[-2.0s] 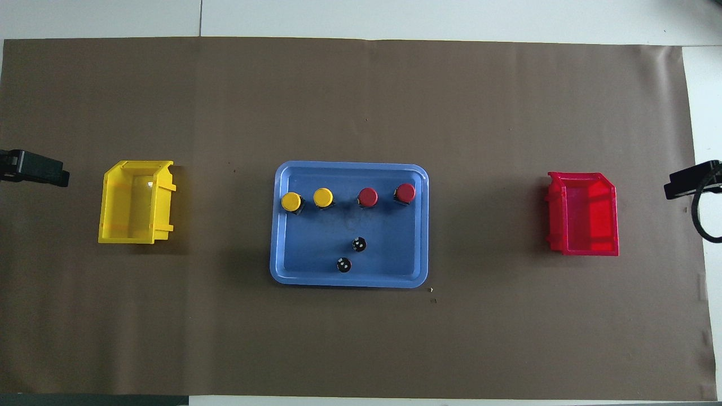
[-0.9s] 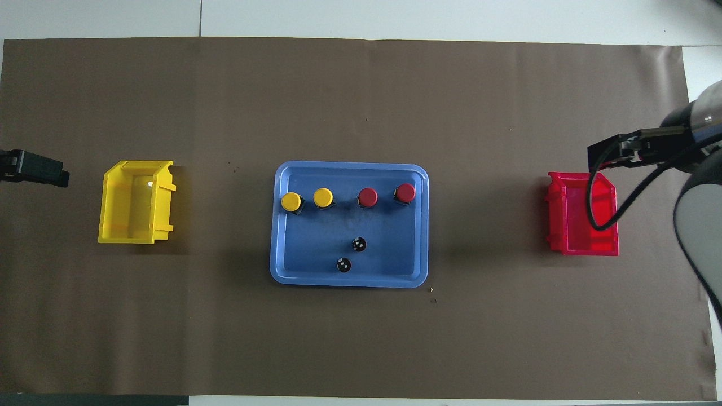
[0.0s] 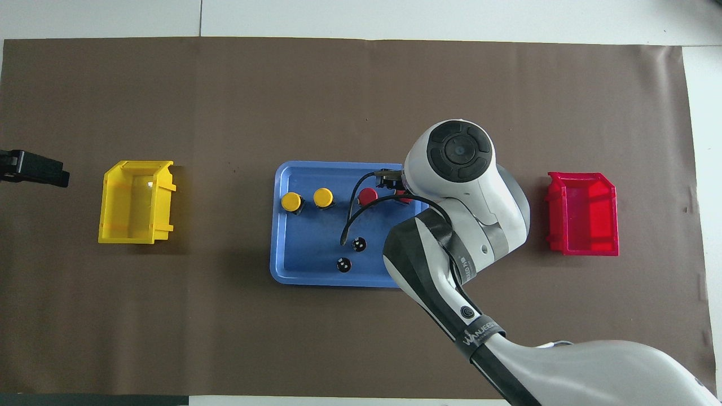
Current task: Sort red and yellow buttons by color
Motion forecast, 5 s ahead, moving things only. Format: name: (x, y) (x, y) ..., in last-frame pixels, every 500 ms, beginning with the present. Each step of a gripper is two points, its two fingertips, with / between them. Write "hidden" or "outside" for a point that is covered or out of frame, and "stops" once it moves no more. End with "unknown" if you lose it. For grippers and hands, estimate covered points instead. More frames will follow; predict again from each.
red button: (405, 194) hidden hidden hidden (551, 194) (597, 225) (589, 231) stops
robot's left gripper: (60, 178)/outside (60, 178)/outside (53, 176)/outside (55, 179)/outside (172, 174)/(117, 176) (288, 179)/(244, 187) (297, 191)/(261, 198) (304, 196)/(269, 203) (301, 198)/(278, 203) stops
robot's right gripper: (436, 185)/(393, 183) (427, 193)/(392, 192) (421, 193)/(394, 192) (438, 166)/(418, 166) (584, 194)/(562, 197) (625, 221)/(604, 225) (608, 227)/(589, 231) (604, 231)/(586, 235) (597, 230)/(579, 234) (597, 231)/(579, 235) (612, 221)/(582, 227)

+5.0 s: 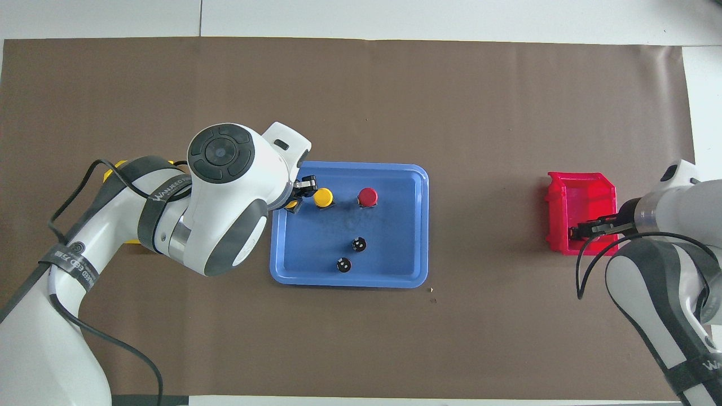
red button: (368, 197) (368, 197) (368, 197) (368, 197) hidden hidden hidden (574, 182) (585, 189) (584, 195) (581, 202)
yellow button: (291, 201) (188, 180) (115, 197) (127, 212) (133, 219) (133, 220) (133, 220) (133, 220) hidden (133, 220) (133, 220)
robot's left gripper: (297, 195)/(278, 199) (204, 169)/(181, 173) (109, 189)/(86, 190) (123, 208)/(103, 209) (135, 215)/(115, 216) (132, 213)/(106, 216) (88, 189)/(32, 192) (148, 165)/(93, 172) (305, 177)/(261, 186) (341, 189)/(304, 199) (330, 197)/(310, 203)
robot's right gripper: (613, 219)/(583, 226) (553, 166)/(513, 170) (399, 164)/(362, 161) (384, 180)/(352, 177) (384, 191)/(355, 189) (380, 193)/(362, 192) (490, 159)/(469, 160) (598, 173)/(577, 176) (602, 180)/(582, 184) (599, 184)/(580, 188) (595, 193)/(577, 197)

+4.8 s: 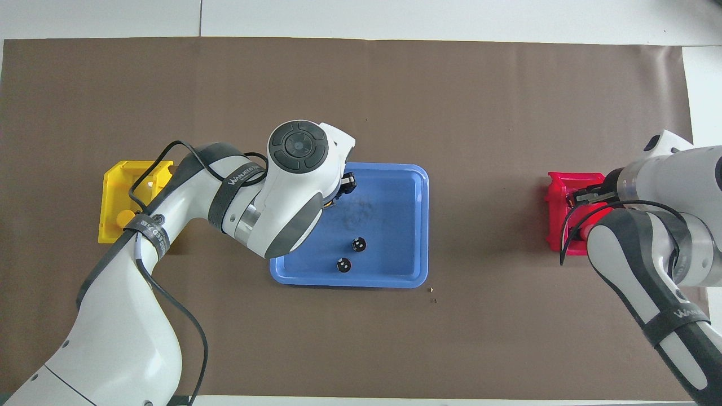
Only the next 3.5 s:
yellow button: (323, 197) hidden (218, 167) (164, 170) (130, 175) (136, 183) stops
robot's left gripper: (335, 192)/(306, 201) (328, 196)/(310, 201) (243, 166)/(222, 170) (118, 162)/(96, 163) (126, 174)/(106, 175) (134, 183)/(114, 183) (137, 181)/(113, 182) (133, 177)/(103, 177)
robot's right gripper: (594, 189)/(576, 194) (591, 198)/(573, 202) (592, 197)/(572, 202) (624, 186)/(591, 194) (690, 182)/(628, 190) outside/(670, 196) outside/(682, 197) outside/(668, 197)

